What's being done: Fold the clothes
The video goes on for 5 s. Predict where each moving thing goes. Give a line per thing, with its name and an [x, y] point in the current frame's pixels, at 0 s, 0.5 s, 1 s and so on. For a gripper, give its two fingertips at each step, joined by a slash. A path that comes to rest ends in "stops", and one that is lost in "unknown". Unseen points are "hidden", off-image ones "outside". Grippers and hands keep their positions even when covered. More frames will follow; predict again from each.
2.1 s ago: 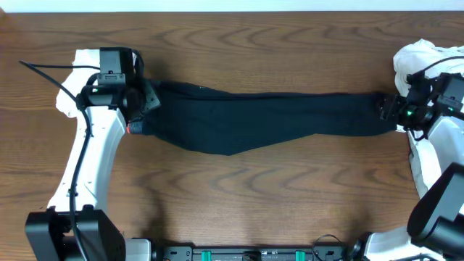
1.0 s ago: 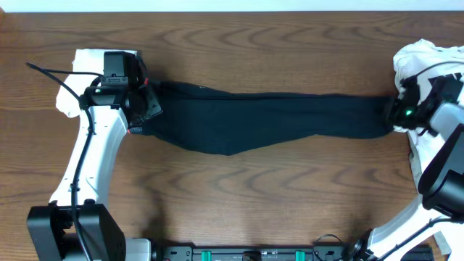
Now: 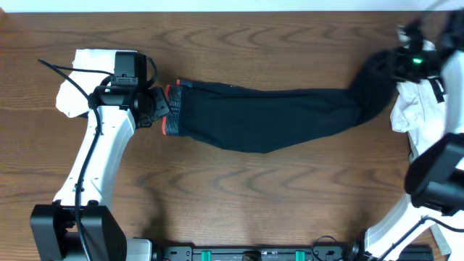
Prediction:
dark pants with red waistband: [272, 112] [254, 116] [250, 117] stops
robot's left gripper: [145, 114]/[164, 106] [144, 114]/[165, 106] [144, 114]/[165, 106] [144, 114]/[165, 106] [159, 110]/[173, 104] [236, 98]/[237, 98] [248, 107]/[248, 107] [242, 108]/[243, 108] [239, 110]/[241, 110] [236, 110]/[238, 110] [236, 110]/[238, 110]
robot's right gripper: [371, 69]/[371, 69] [285, 81]/[285, 81] [254, 105]/[254, 105] [240, 113]/[255, 111] [301, 88]/[301, 88] [311, 109]/[311, 109] [334, 117]/[338, 118] [326, 116]/[334, 119] [321, 122]/[327, 123] [320, 119]/[326, 119] [319, 118]/[327, 115]

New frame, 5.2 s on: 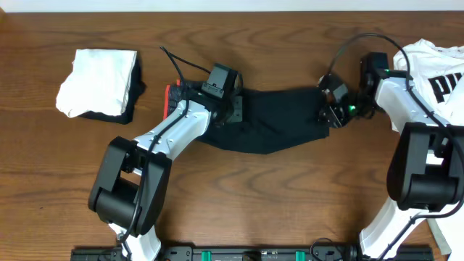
robot's left gripper: [236, 110]/[238, 110] [235, 116]/[237, 116] [235, 116]/[238, 116] [234, 116]/[238, 116] [233, 116]/[239, 116] [233, 116]/[239, 116] [233, 115]/[239, 115] [232, 90]/[243, 90] [254, 116]/[263, 117] [226, 123]/[236, 125] [227, 102]/[238, 103]
robot's right gripper: [317, 120]/[323, 115] [320, 118]/[327, 111] [322, 110]/[328, 102] [320, 115]/[326, 107] [317, 120]/[321, 113] [318, 131]/[318, 131] [315, 134]/[315, 134] [309, 113]/[311, 111] [319, 107]/[323, 107] [315, 107]/[319, 107] [326, 93]/[334, 94]

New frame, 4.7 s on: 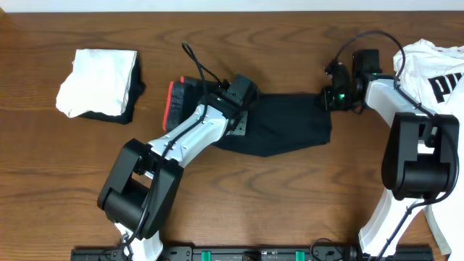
dark pants with red waistband: [248, 120] [251, 117] [252, 117] [253, 117] [248, 117] [244, 117] [243, 117] [243, 117] [242, 117] [256, 118] [275, 120]
robot's left gripper: [224, 121]/[234, 123] [216, 85]/[228, 85] [185, 92]/[195, 91] [187, 102]/[197, 100] [187, 103]/[197, 102] [187, 103]/[197, 102] [214, 96]/[222, 95] [247, 117]/[255, 118] [248, 123]/[255, 124] [249, 122]/[256, 123] [237, 93]/[245, 94]
robot's right gripper: [317, 102]/[322, 101] [335, 86]/[345, 88] [336, 100]/[350, 102] [338, 111]/[355, 116] [317, 114]/[325, 118] [312, 114]/[320, 117] [312, 114]/[321, 119] [312, 115]/[321, 119] [308, 114]/[317, 118] [311, 118]/[312, 118] [340, 125]/[340, 125]

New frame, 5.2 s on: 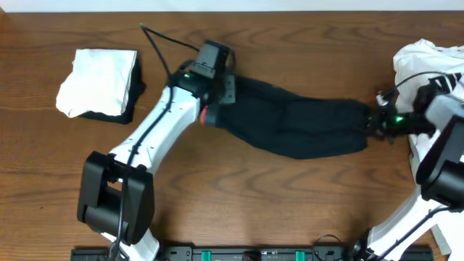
dark pants with red waistband: [284, 120] [304, 112] [296, 107] [285, 110] [278, 112] [269, 113] [268, 112] [267, 112] [263, 112] [260, 113] [258, 114]
robot's left gripper: [222, 90]/[230, 89] [210, 90]/[218, 89] [201, 94]/[209, 93] [180, 99]/[188, 97] [179, 100]/[188, 98] [179, 101]/[187, 100] [200, 103]/[202, 102] [237, 107]/[237, 107] [258, 108]/[259, 108] [241, 125]/[242, 125] [228, 122]/[229, 122]
robot's right gripper: [354, 127]/[355, 127] [376, 92]/[377, 92] [324, 84]/[324, 84] [286, 91]/[287, 91] [260, 108]/[261, 108] [234, 114]/[245, 109] [264, 90]/[280, 85] [306, 85]/[334, 80] [316, 85]/[346, 78] stops

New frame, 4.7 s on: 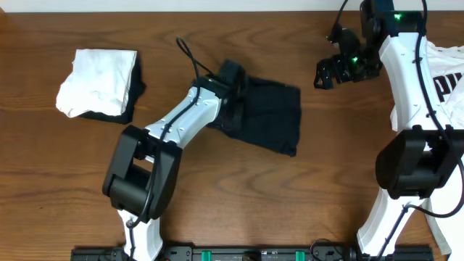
robot's left gripper: [230, 123]/[231, 123] [233, 100]/[234, 100] [247, 87]/[248, 87] [234, 93]/[235, 93] [242, 77]/[243, 77] [270, 108]/[271, 108] [267, 136]/[267, 136] [273, 124]/[274, 124] [288, 136]/[289, 136] [289, 150]/[289, 150] [301, 108]/[302, 109]

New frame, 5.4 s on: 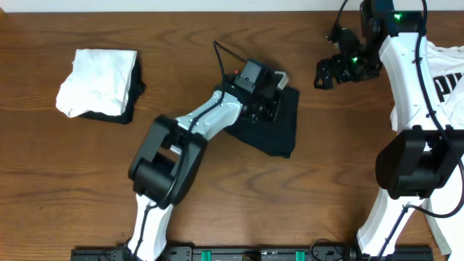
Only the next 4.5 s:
robot's left gripper: [284, 113]/[287, 114] [271, 92]/[275, 92] [241, 84]/[244, 84] [228, 69]/[248, 68] [200, 87]/[227, 88] [204, 98]/[232, 101] [209, 103]/[237, 106] [210, 108]/[237, 111] [229, 112]/[237, 113] [229, 113]/[232, 113]

